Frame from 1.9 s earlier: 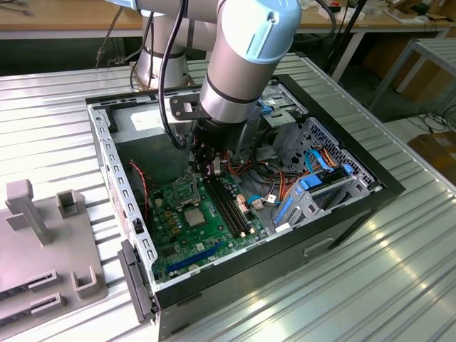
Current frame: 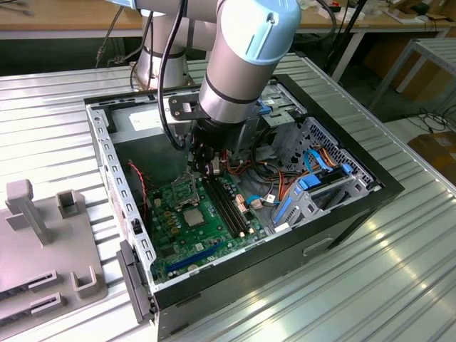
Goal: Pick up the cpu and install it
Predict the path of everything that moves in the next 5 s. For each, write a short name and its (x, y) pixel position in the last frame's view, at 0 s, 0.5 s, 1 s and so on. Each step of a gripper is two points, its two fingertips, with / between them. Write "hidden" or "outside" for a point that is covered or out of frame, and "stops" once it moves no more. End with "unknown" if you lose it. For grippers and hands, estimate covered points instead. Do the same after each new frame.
metal CPU socket load plate: (184, 191) (184, 192) (184, 193) (185, 194) (185, 194) (185, 195) (185, 195) (185, 195) (185, 196) (186, 197) (187, 202)
gripper: (197, 169)/(197, 169) (199, 172)/(199, 172) (200, 174)/(200, 174) (200, 175)/(200, 176) (201, 176)/(201, 177) (201, 177)/(201, 178) (202, 178)/(202, 178) stops

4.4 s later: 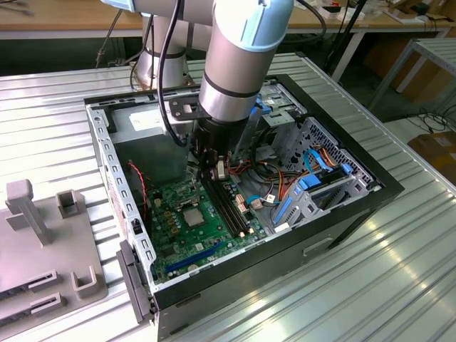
metal CPU socket load plate: (185, 196) (187, 201) (189, 206) (191, 211) (192, 216) stops
gripper: (203, 180)/(203, 180) (203, 181)/(203, 181) (204, 182)/(204, 183) (206, 185)/(206, 186) (206, 185)/(206, 185) (210, 184)/(210, 184) (212, 181)/(212, 181) (211, 177)/(211, 178) (208, 172)/(208, 172) (206, 169)/(207, 169) (206, 168)/(206, 168)

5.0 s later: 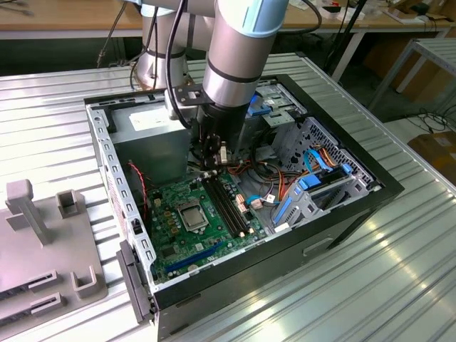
gripper: (206, 168)/(206, 168) (204, 169)/(204, 169) (206, 177)/(206, 177) (194, 183)/(195, 183) (197, 185)/(198, 185) (198, 190)/(199, 190) (196, 196)/(196, 196) (194, 199)/(194, 199) stops

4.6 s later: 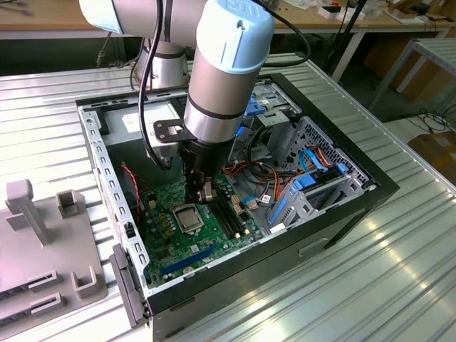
gripper: (191, 200)/(191, 201) (191, 200)/(191, 201) (193, 200)/(193, 200) (201, 196)/(201, 197) (202, 193)/(202, 193) (207, 189)/(207, 189) (205, 184)/(205, 184) (203, 178)/(203, 178) (202, 174)/(202, 174) stops

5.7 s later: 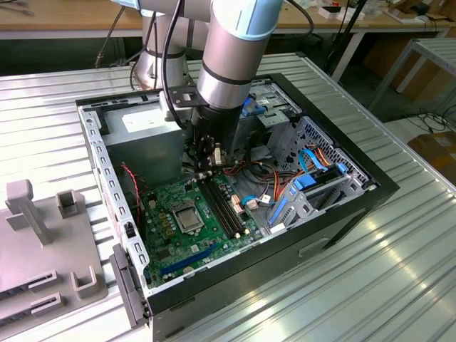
gripper: (200, 170)/(200, 170) (199, 170)/(199, 170) (199, 171)/(199, 171) (198, 171)/(198, 171) (197, 173)/(197, 173) (198, 175)/(198, 175) (199, 177)/(199, 178) (201, 180)/(201, 181) (202, 183)/(202, 183) (204, 186)/(204, 186) (205, 188)/(205, 188)

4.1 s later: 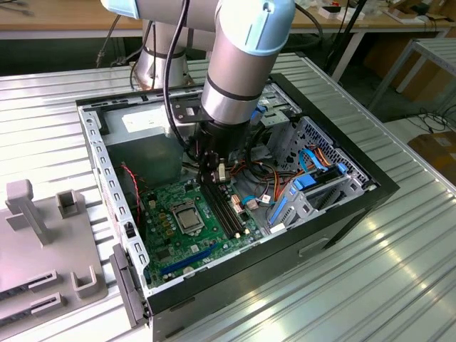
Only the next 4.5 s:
gripper: (203, 184)/(203, 184) (204, 186)/(204, 187) (205, 188)/(205, 188) (206, 190)/(206, 190) (207, 191)/(207, 191) (207, 192)/(207, 192) (207, 194)/(208, 194) stops

